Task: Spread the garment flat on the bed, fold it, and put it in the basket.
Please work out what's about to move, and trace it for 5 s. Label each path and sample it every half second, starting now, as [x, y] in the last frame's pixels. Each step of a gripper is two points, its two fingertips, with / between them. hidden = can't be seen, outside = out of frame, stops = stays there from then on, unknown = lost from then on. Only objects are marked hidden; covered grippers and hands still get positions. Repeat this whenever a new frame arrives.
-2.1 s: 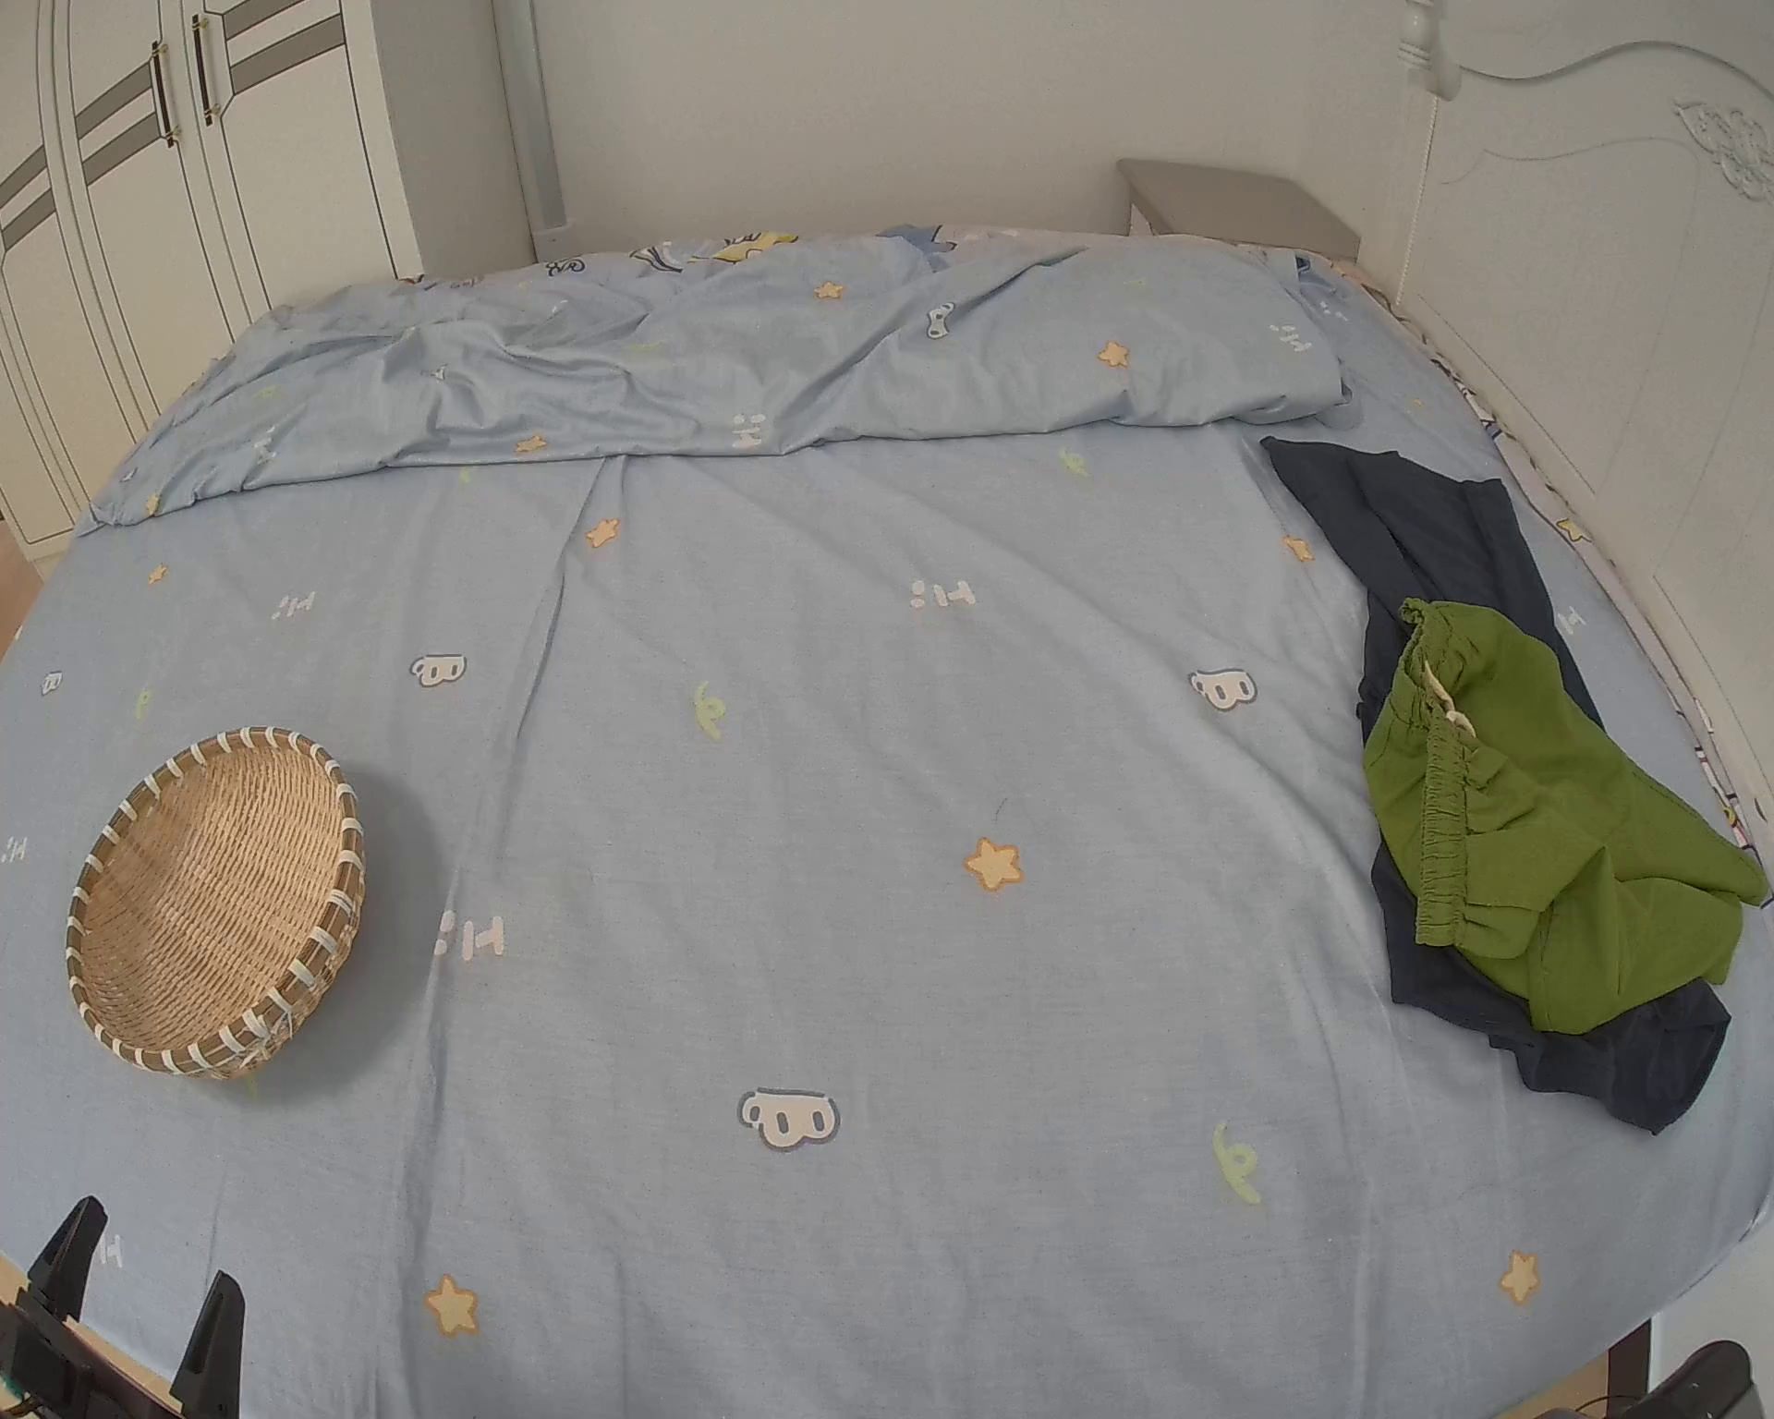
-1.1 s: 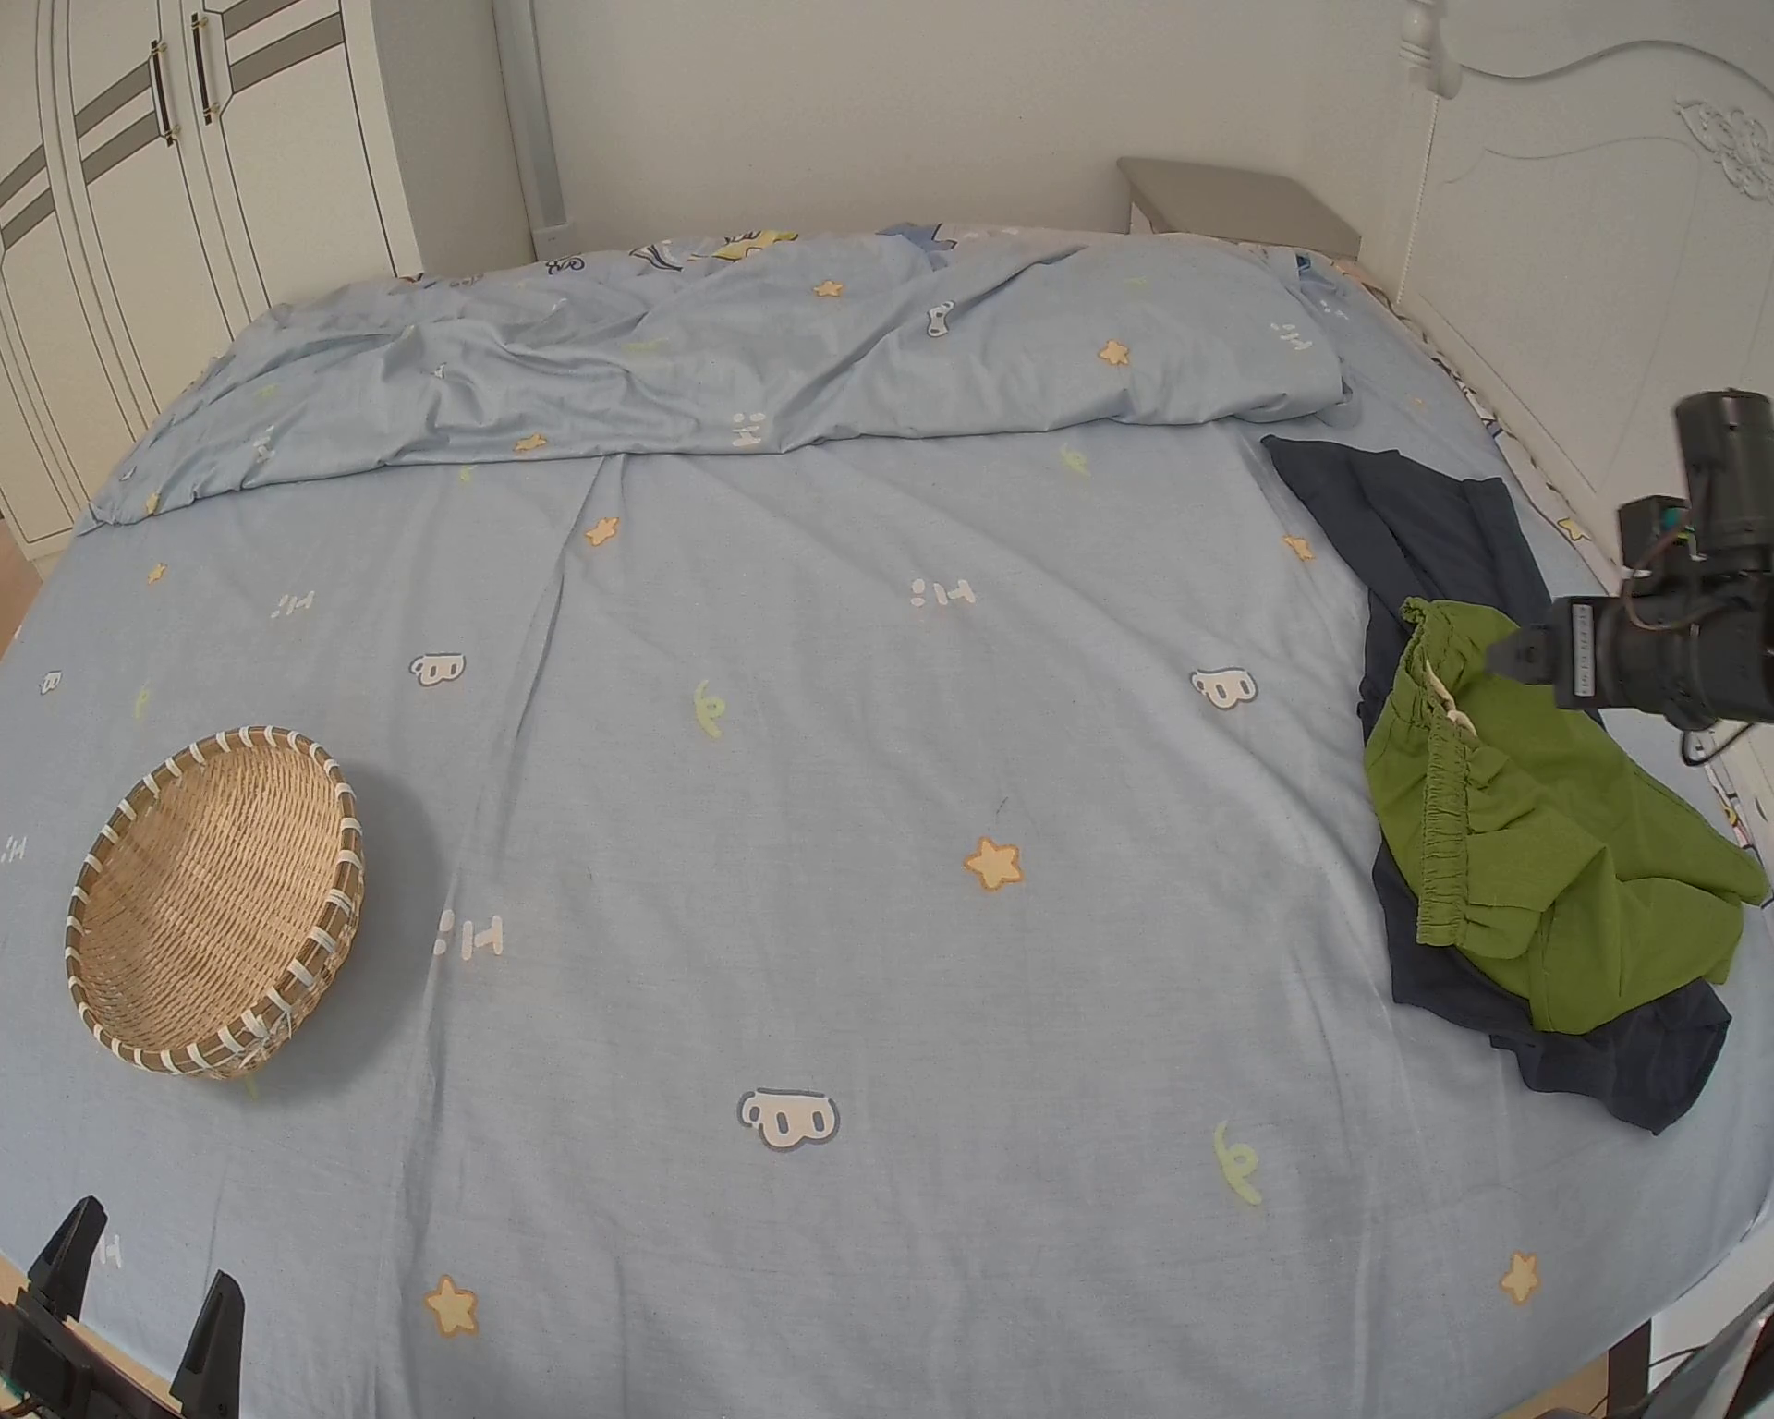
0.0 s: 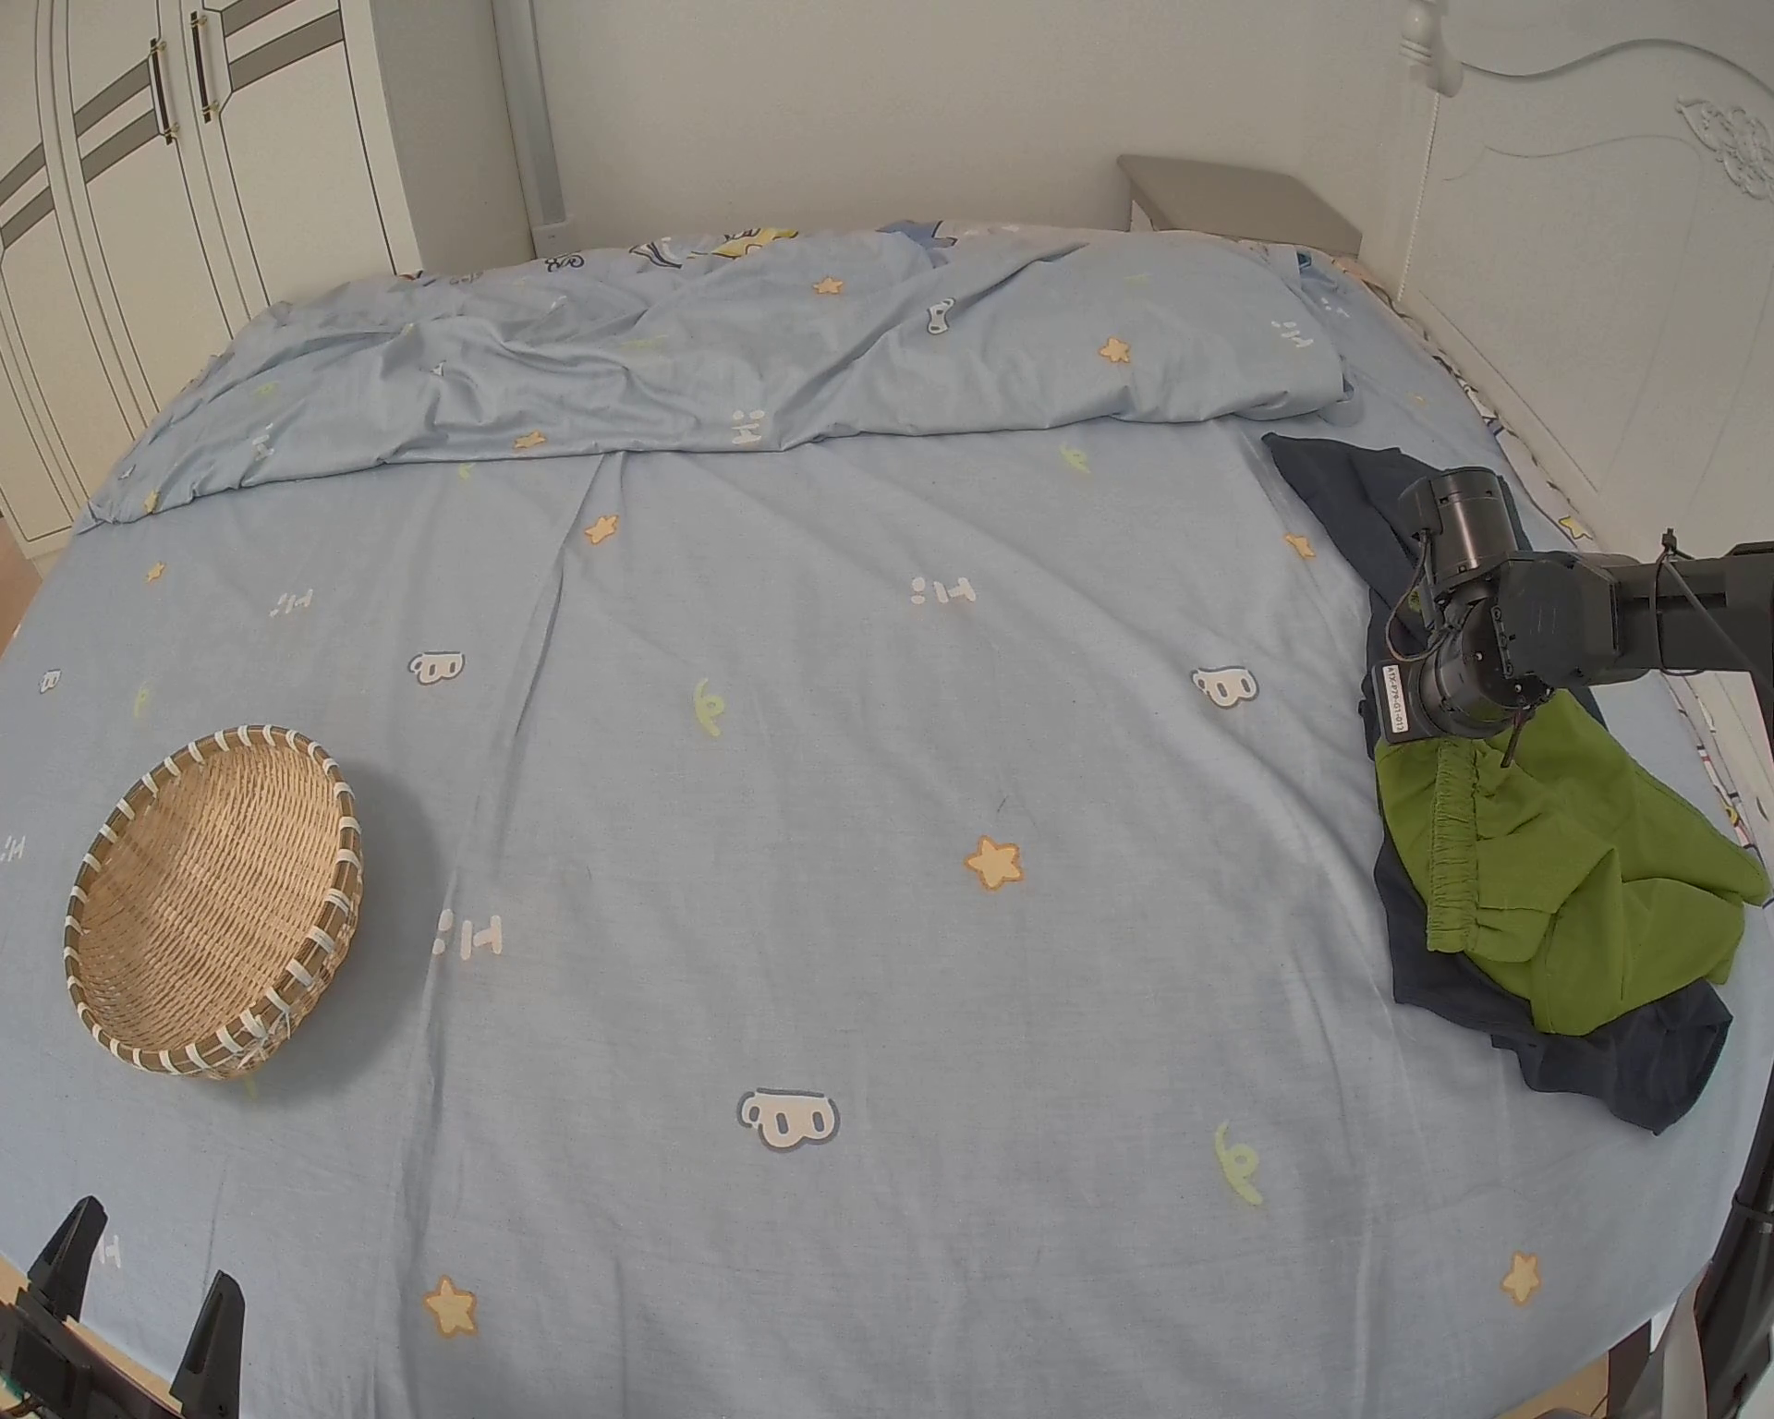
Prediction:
green shorts: [1552, 831] [1555, 840] [1474, 836] [1332, 887] [1173, 992] [1130, 1029] [1109, 1031] stops
robot's left gripper: [91, 1192]/[218, 1270] [91, 1192]/[218, 1270] [91, 1192]/[218, 1270] [91, 1192]/[218, 1270] [91, 1192]/[218, 1270] [91, 1192]/[219, 1271] outside/[85, 1185] [306, 1027]/[390, 1112] [670, 1097]/[764, 1179] [755, 1274]/[833, 1354] [808, 1223]/[887, 1294]
robot's right gripper: [1410, 715]/[1434, 710] [1421, 703]/[1435, 700] [1343, 660]/[1359, 662] [1094, 625]/[1118, 630] [799, 920]/[825, 918] [716, 964]/[923, 941] [822, 899]/[1032, 903] [1128, 565]/[1270, 673] [1294, 639]/[1393, 734] [1378, 675]/[1458, 765] [1385, 673]/[1464, 763]

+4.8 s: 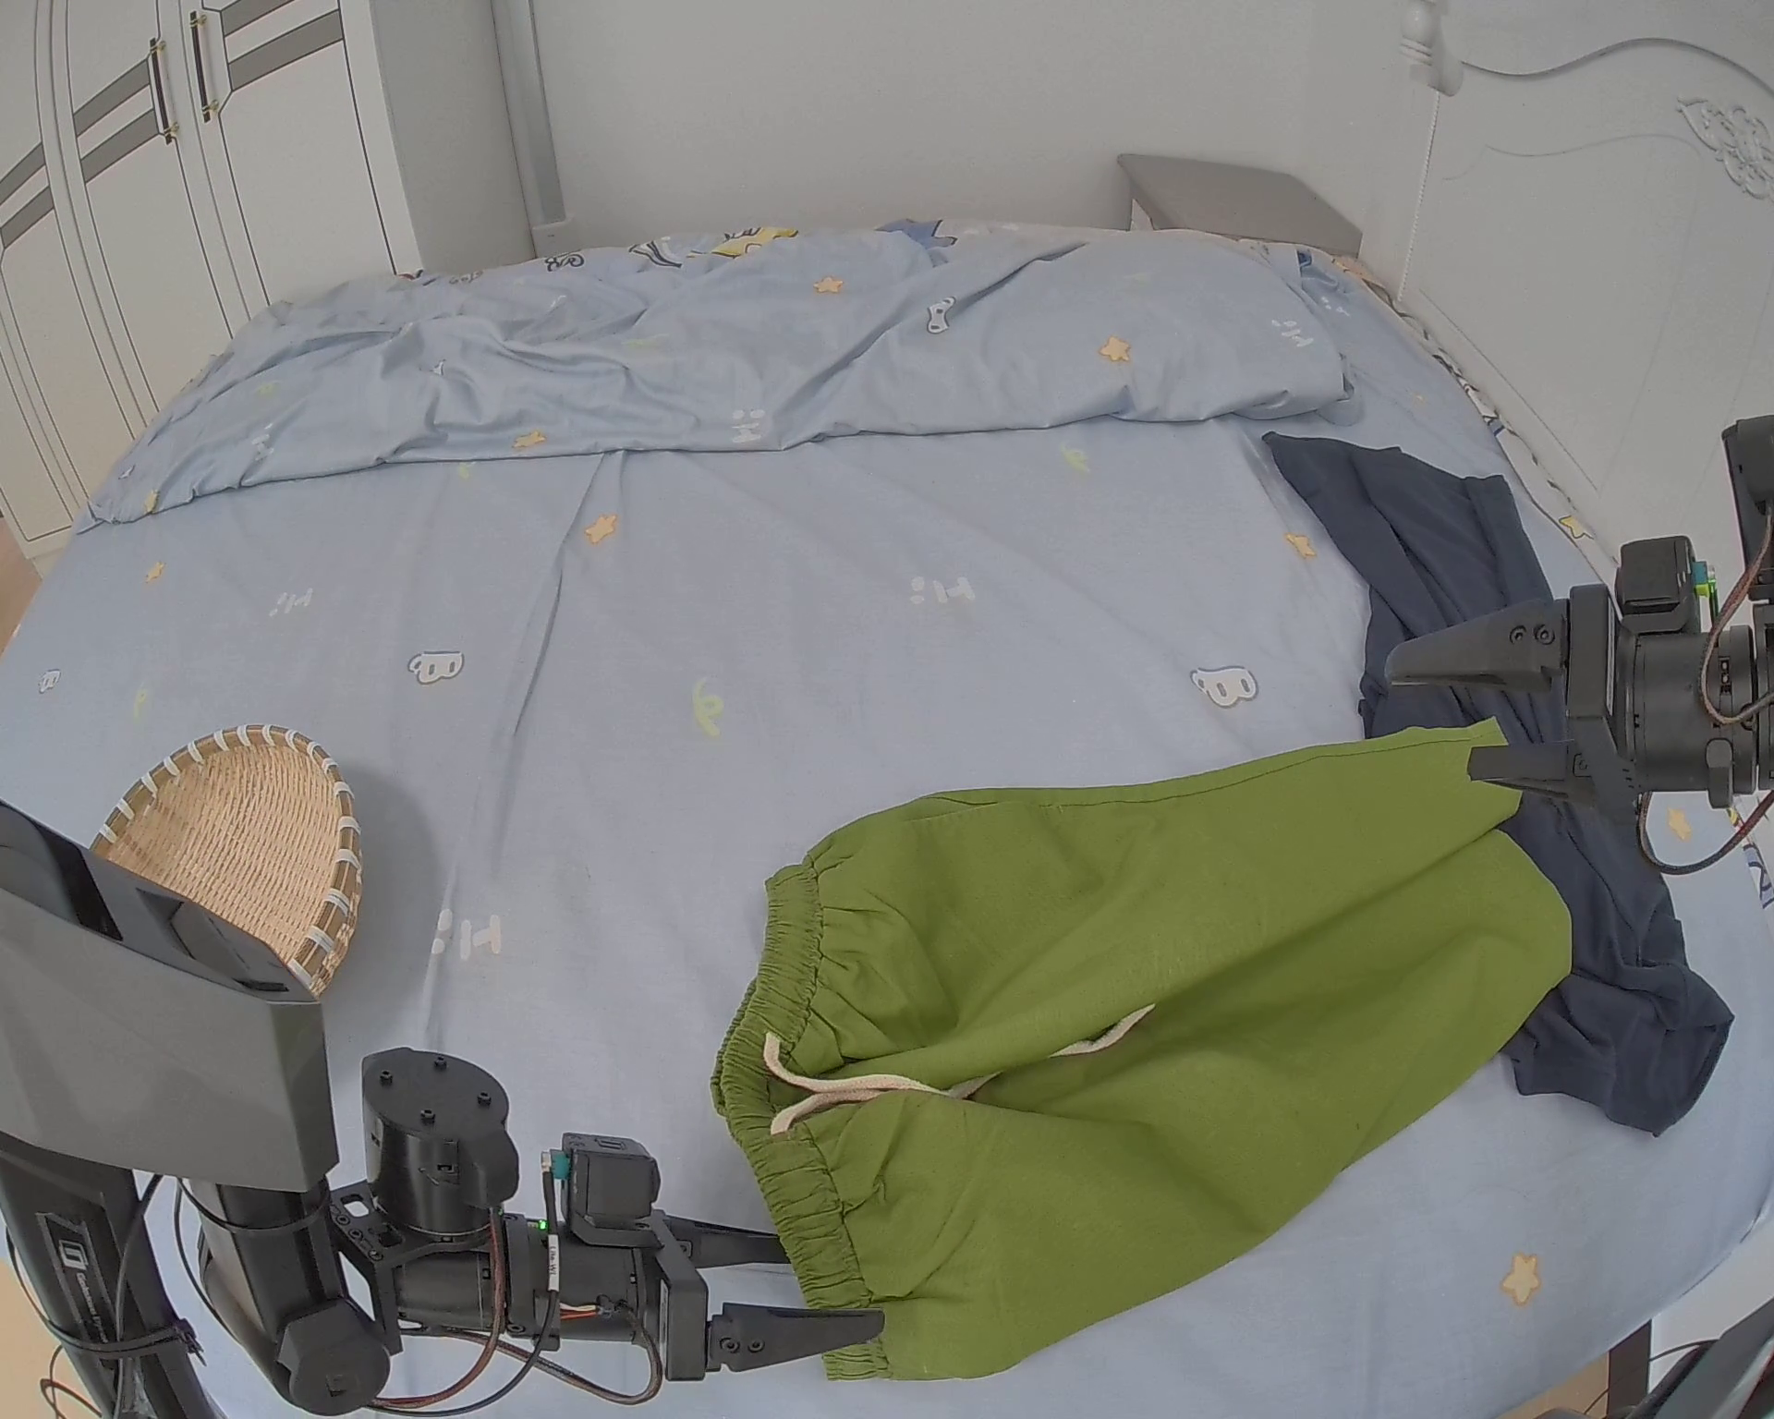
green shorts: [1109, 1031] [1109, 1031] [1103, 1020] [1034, 1003] [985, 991] [973, 989] [973, 989] [973, 989] [973, 989] [957, 1015] [926, 1050]
robot's left gripper: [787, 1236]/[866, 1312] [830, 1219]/[890, 1272] [840, 1202]/[849, 1206] [606, 1020]/[612, 1017] [495, 953]/[499, 949] [491, 945]/[495, 940] [497, 945]/[500, 941] [499, 946]/[503, 942] [498, 946]/[502, 941] [488, 987]/[492, 980] [425, 1074]/[430, 1068]
robot's right gripper: [1384, 673]/[1463, 764] [1382, 680]/[1462, 770] [1379, 688]/[1459, 774] [1361, 755]/[1438, 818] [1363, 959]/[1437, 976] [1386, 1112]/[1450, 1102] [1315, 1159]/[1376, 1129] [1283, 1180]/[1337, 1148] [1302, 1166]/[1308, 1162] [1322, 1207]/[1326, 1206] [1360, 1211]/[1364, 1210]

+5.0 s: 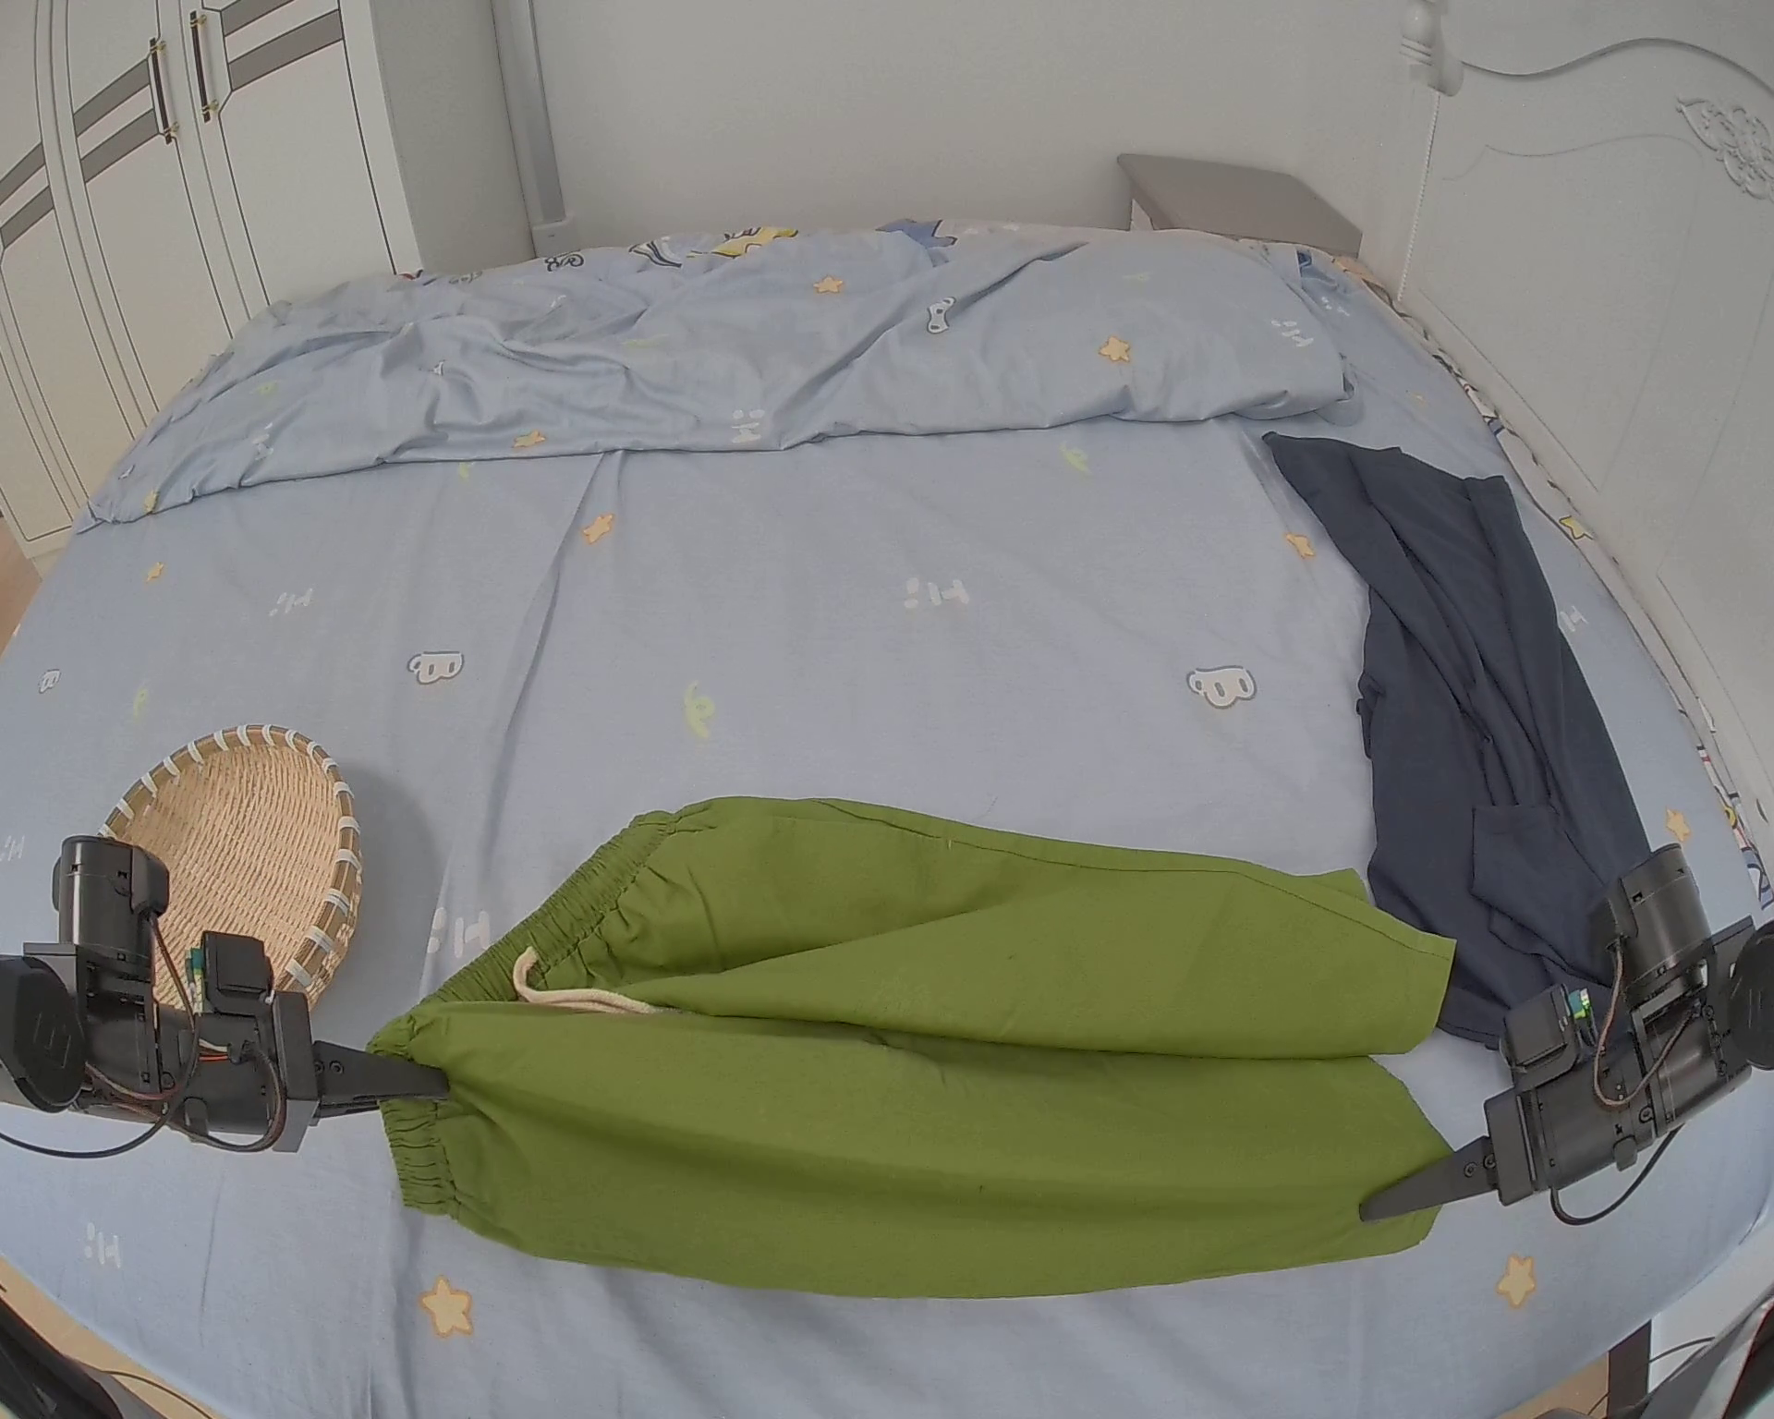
green shorts: [926, 1050] [904, 1139] [904, 1178] [904, 1182] [904, 1183] [904, 1183] [904, 1183] [904, 1183] [904, 1183] [887, 1172] [875, 1161]
robot's left gripper: [425, 1074]/[430, 1068] [411, 1210]/[418, 1210] [419, 1283]/[427, 1284] [432, 1287]/[441, 1286] [379, 1269]/[446, 1263] [308, 1088]/[370, 1059] [445, 876]/[516, 797] [565, 947]/[644, 878] [616, 956]/[640, 936] [589, 919]/[598, 911] [545, 883]/[554, 874]
robot's right gripper: [1360, 1211]/[1364, 1210] [1369, 1291]/[1373, 1290] [1359, 1370]/[1363, 1369] [1334, 1379]/[1364, 1367] [1325, 1355]/[1386, 1330] [1397, 1180]/[1451, 1167] [1402, 927]/[1463, 922] [1350, 968]/[1416, 957] [1348, 971]/[1414, 960] [1354, 964]/[1420, 957] [1362, 1007]/[1429, 1009]

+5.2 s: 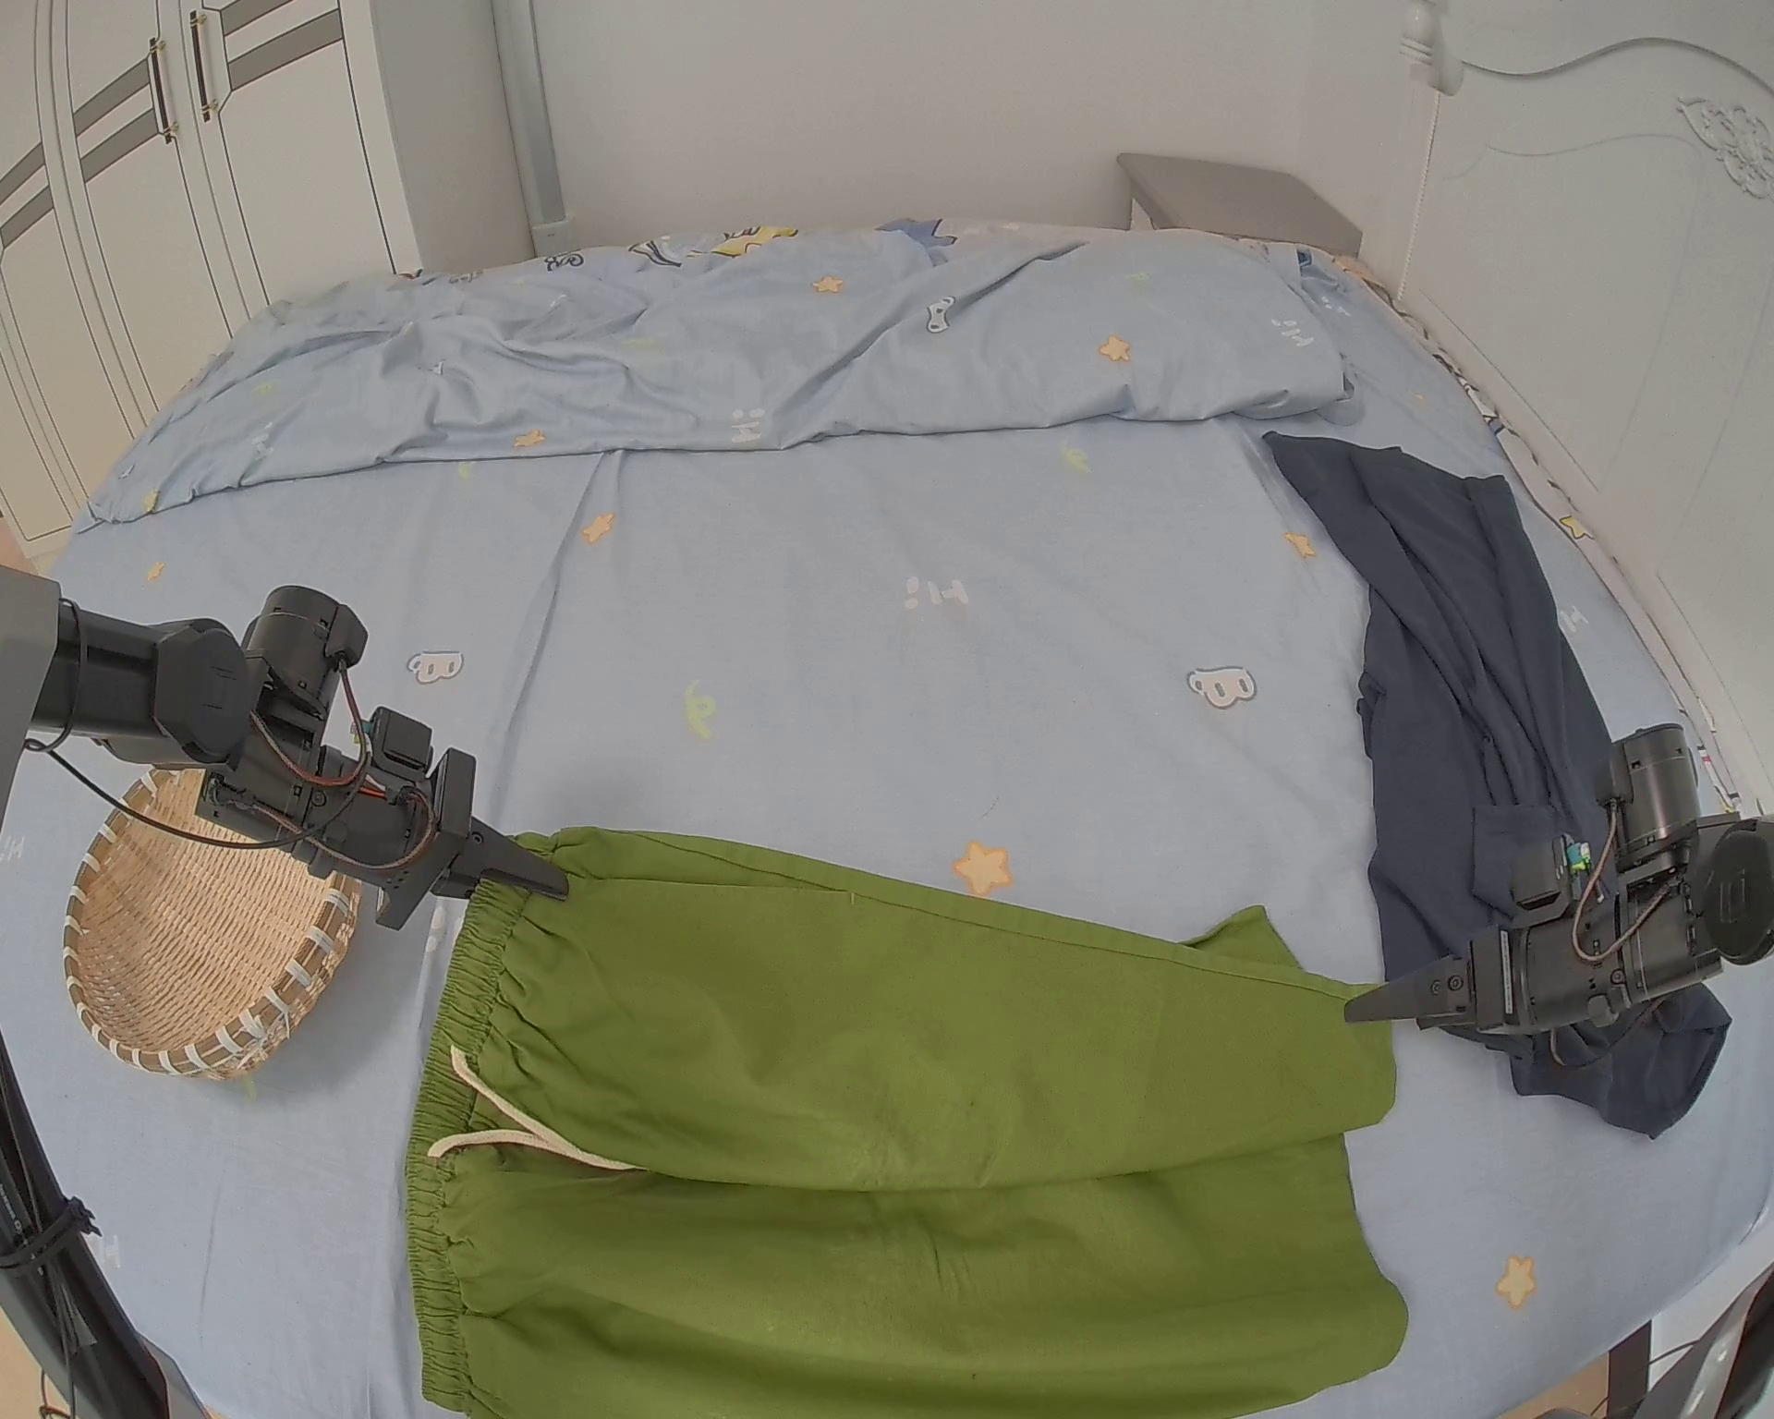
green shorts: [870, 1156] [870, 1156] [880, 1140] [890, 1124] [898, 1106] [898, 1078] [895, 1048] [883, 1010] [885, 992] [883, 1009] [884, 1031]
robot's left gripper: [546, 885]/[555, 876] [545, 883]/[553, 875] [544, 882]/[552, 873] [532, 868]/[541, 860] [509, 837]/[517, 828] [478, 802]/[487, 793] [461, 768]/[469, 760] [458, 738]/[466, 731] [461, 729]/[470, 722] [463, 718]/[475, 709] [441, 743]/[514, 687]
robot's right gripper: [1342, 1015]/[1411, 1018] [1311, 999]/[1381, 1009] [1338, 1003]/[1344, 1004] [1353, 968]/[1359, 969] [1405, 888]/[1409, 888] [1447, 821]/[1450, 822] [1378, 679]/[1382, 681] [1259, 572]/[1265, 575] [1219, 553]/[1224, 555] [1190, 572]/[1196, 574] [1148, 570]/[1231, 596]

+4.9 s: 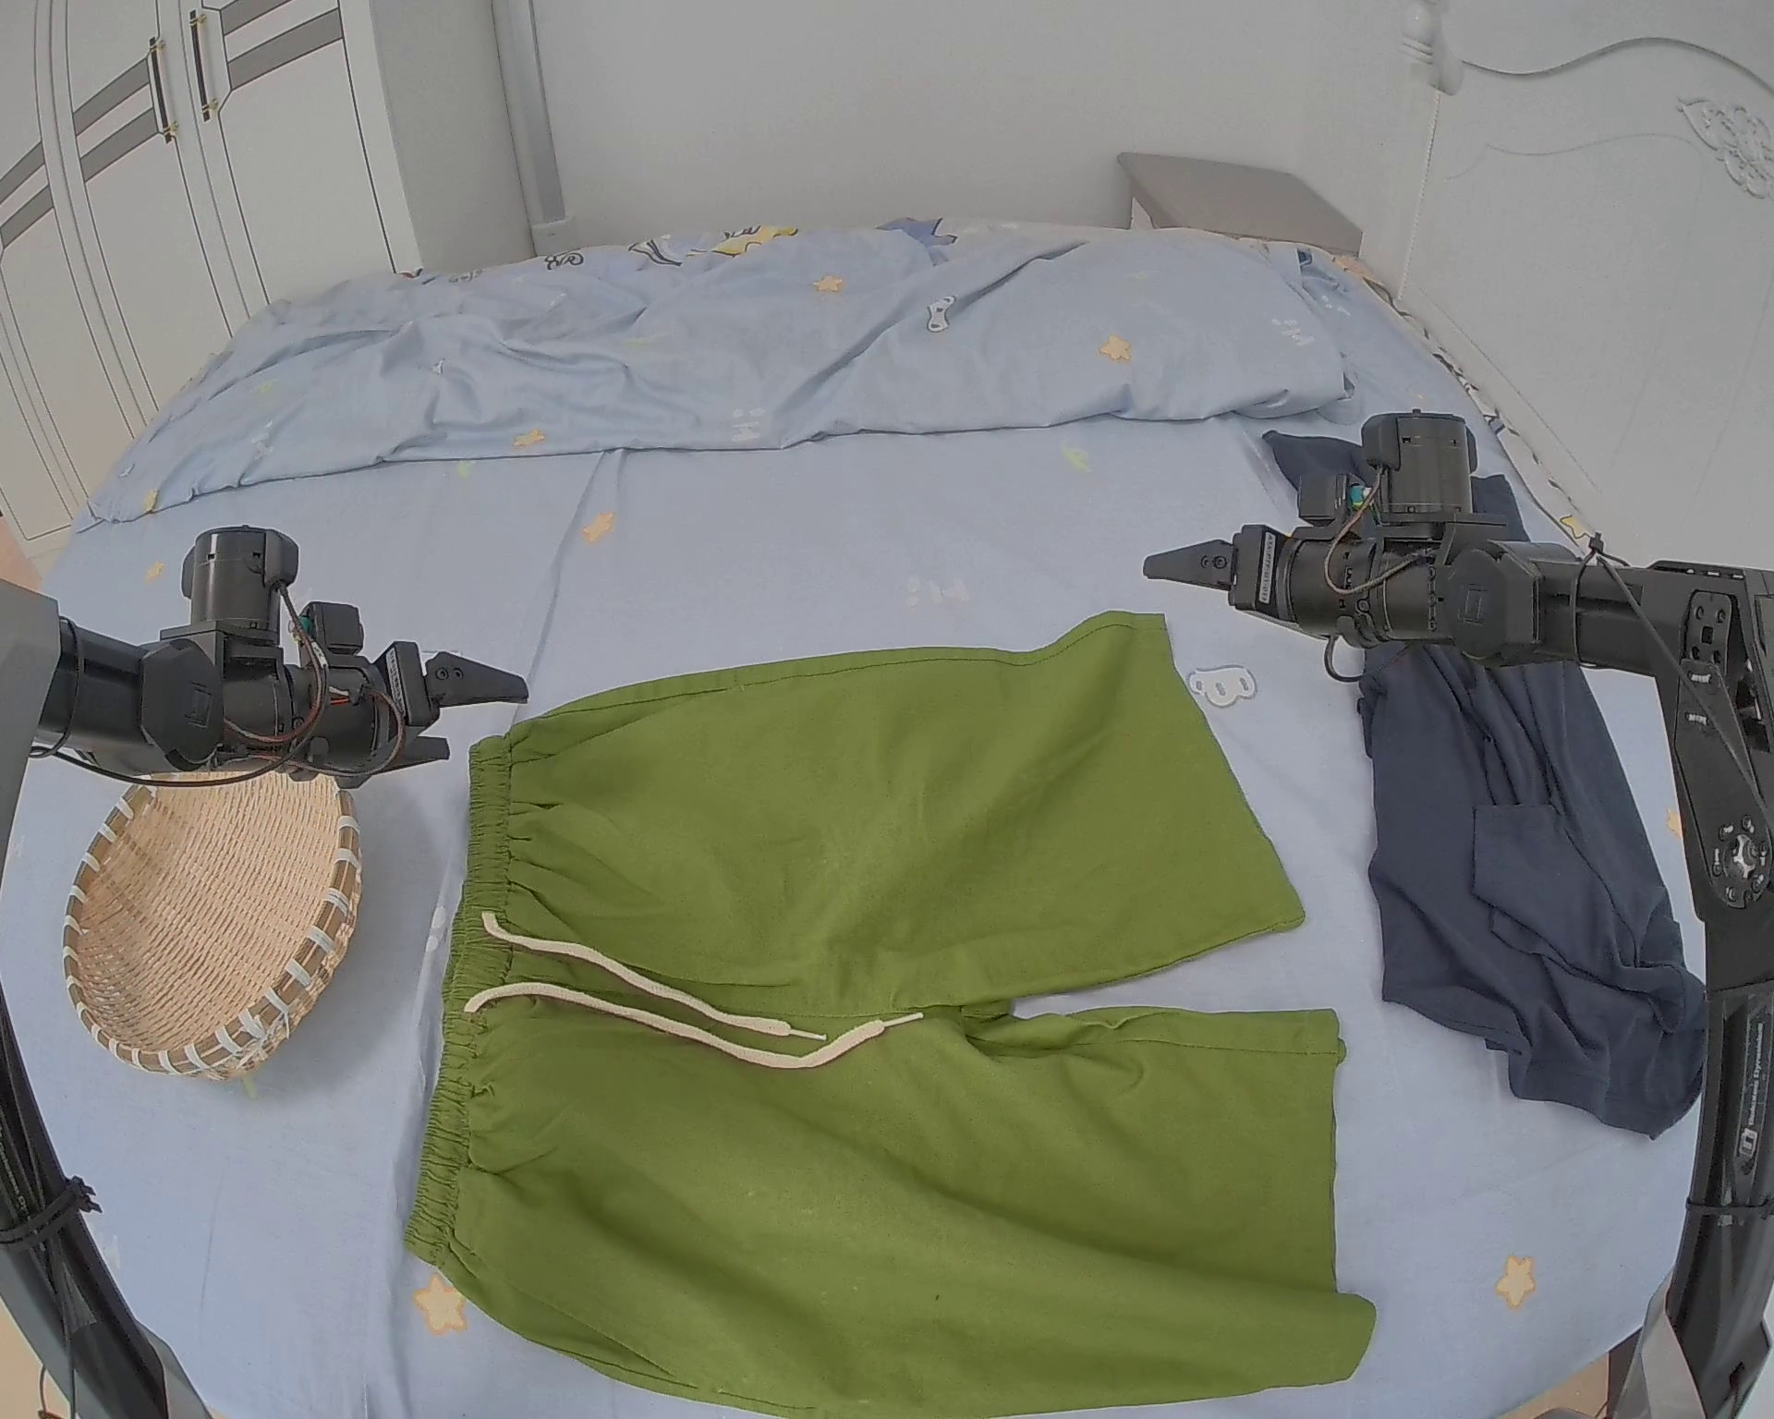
robot's left gripper: [439, 740]/[512, 685] [431, 745]/[505, 680] [427, 860]/[494, 778] [422, 951]/[483, 868] [415, 923]/[473, 843] [424, 909]/[483, 827] [428, 911]/[488, 830] [424, 911]/[483, 830] [430, 939]/[491, 858] [419, 1116]/[480, 1049] [381, 1193]/[430, 1164]
robot's right gripper: [1143, 573]/[1224, 598] [1194, 615]/[1279, 649] [1264, 888]/[1346, 899] [1308, 1169]/[1381, 1142] [1279, 1134]/[1349, 1106] [1255, 1093]/[1326, 1070] [1287, 1068]/[1292, 1066] [1292, 990]/[1297, 989] [1273, 952]/[1297, 953] [1270, 966]/[1336, 970] [1312, 1037]/[1377, 1038]

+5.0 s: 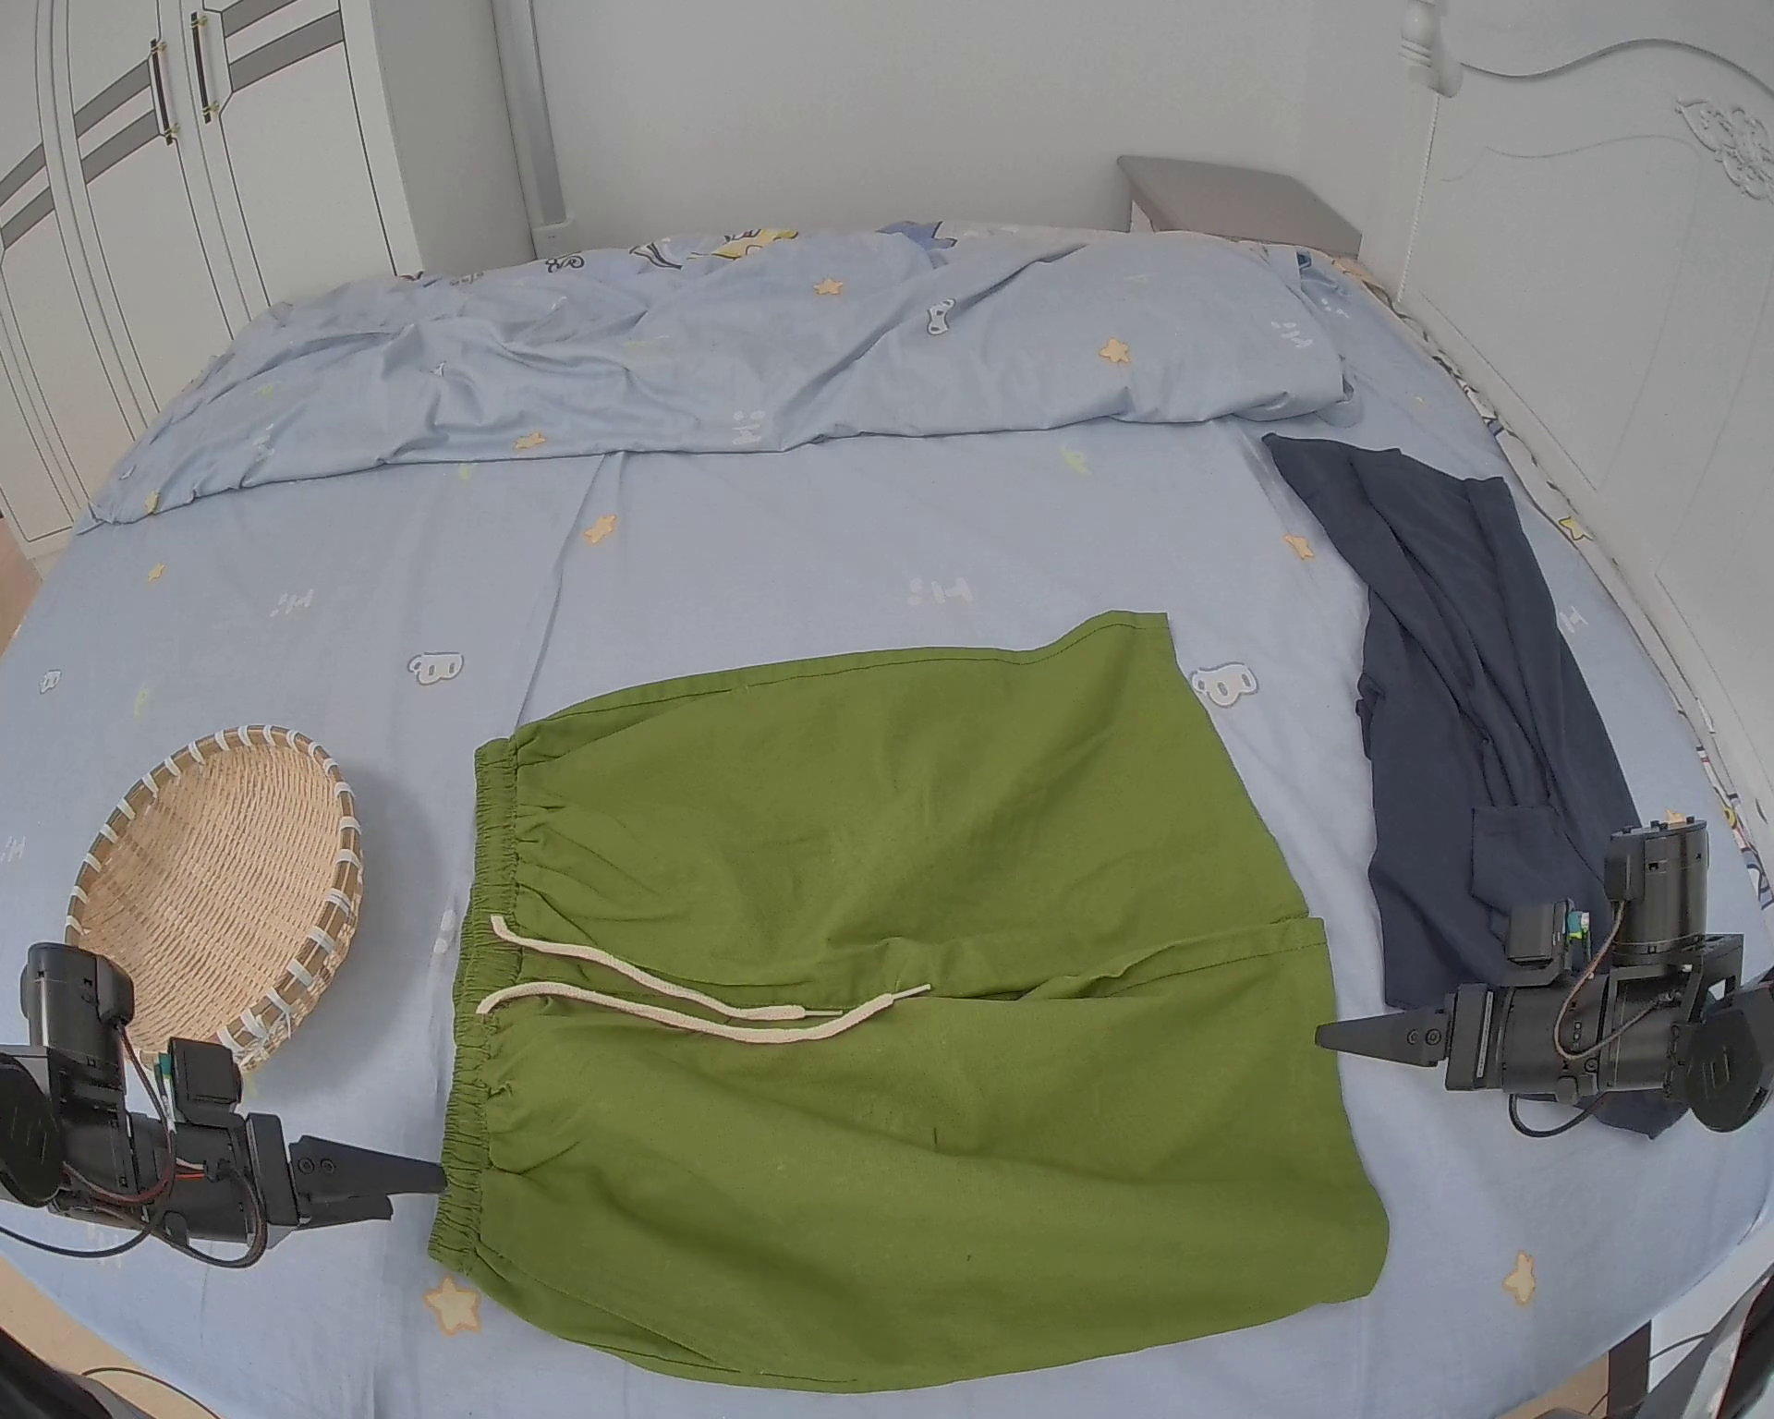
robot's left gripper: [381, 1193]/[430, 1164] [421, 1251]/[471, 1236] [426, 1239]/[477, 1220] [459, 1234]/[509, 1218] [477, 1240]/[482, 1239] [420, 1254]/[425, 1253] [420, 1254]/[425, 1253] [420, 1253]/[425, 1252] [420, 1250]/[425, 1249] [419, 1251]/[423, 1249] [416, 1293]/[420, 1291]
robot's right gripper: [1312, 1037]/[1377, 1038] [1320, 1030]/[1384, 1028] [1317, 1033]/[1380, 1029] [1315, 1034]/[1378, 1030] [1314, 1048]/[1378, 1043] [1334, 1163]/[1398, 1149] [1292, 1337]/[1348, 1291] [1265, 1370]/[1324, 1325] [1236, 1329]/[1294, 1292] [1276, 1323]/[1282, 1320] [1294, 1331]/[1299, 1329]

